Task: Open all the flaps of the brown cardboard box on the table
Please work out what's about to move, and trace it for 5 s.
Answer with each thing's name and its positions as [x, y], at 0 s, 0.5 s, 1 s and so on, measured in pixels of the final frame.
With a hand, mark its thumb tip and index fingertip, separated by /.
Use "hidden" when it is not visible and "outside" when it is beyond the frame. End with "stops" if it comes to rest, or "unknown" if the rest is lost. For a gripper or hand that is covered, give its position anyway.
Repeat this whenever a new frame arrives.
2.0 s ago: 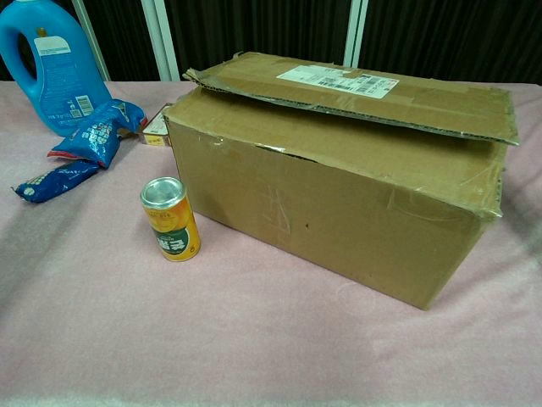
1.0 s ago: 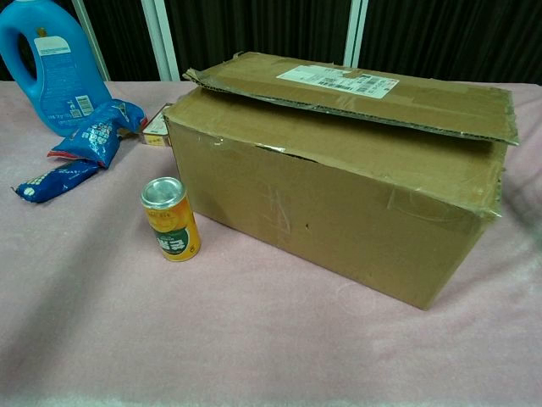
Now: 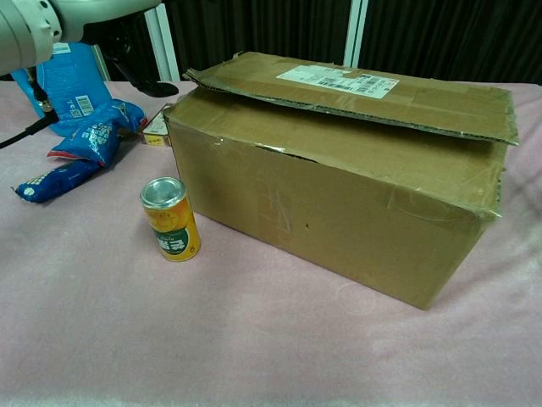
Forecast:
brown cardboard box: [339, 170] [339, 169] [341, 164] [345, 157] [340, 169] stops
left robot hand: [176, 90]/[212, 0] [220, 94]/[259, 13] [245, 61]/[278, 0] outside outside outside outside outside outside outside outside
right robot hand: outside outside outside outside outside outside outside outside [440, 52]/[394, 37] [433, 81]/[390, 37] [440, 79]/[395, 53]

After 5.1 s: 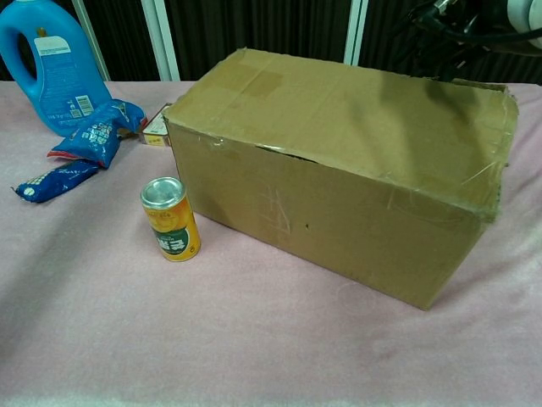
brown cardboard box: [340, 170] [347, 153] [335, 151] [328, 151] [313, 176] [302, 214] stops
left robot hand: outside outside outside outside outside outside outside outside [152, 43]/[209, 38] [271, 84]/[318, 109] [304, 125]/[334, 157]
right robot hand: [442, 79]/[396, 56] [420, 26]/[410, 31] outside outside outside [340, 59]/[257, 38] outside outside outside outside outside

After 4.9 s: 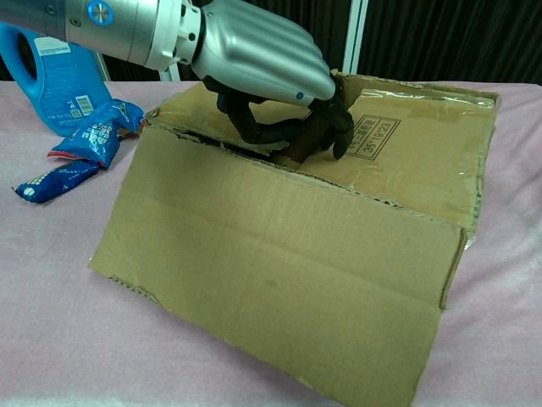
brown cardboard box: [302, 214] [300, 215] [292, 210] [284, 201] [280, 199] [284, 209] stops
left robot hand: [303, 126]/[338, 157] [309, 122]/[320, 160] [292, 61]/[298, 104] [242, 8]/[249, 38] outside outside outside outside outside outside outside
right robot hand: outside outside outside outside outside outside outside outside [325, 13]/[285, 49] [289, 70]/[261, 114] [306, 93]/[299, 132]

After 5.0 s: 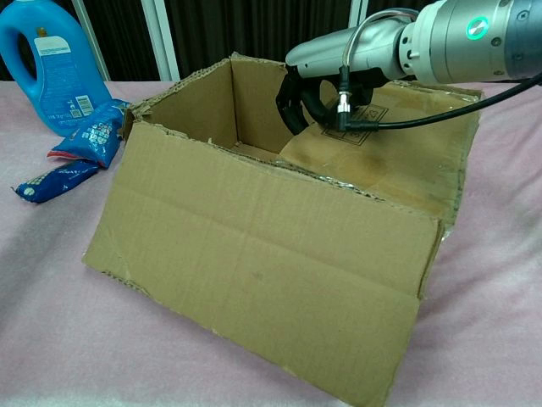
brown cardboard box: [287, 210] [295, 213] [295, 210] [295, 205] [296, 204] [298, 204] [302, 203] [307, 204] [309, 211] [309, 215] [309, 215]
right robot hand: [306, 93]/[299, 132] [313, 75]/[307, 108] [334, 17]/[334, 58] outside outside outside outside outside outside outside outside

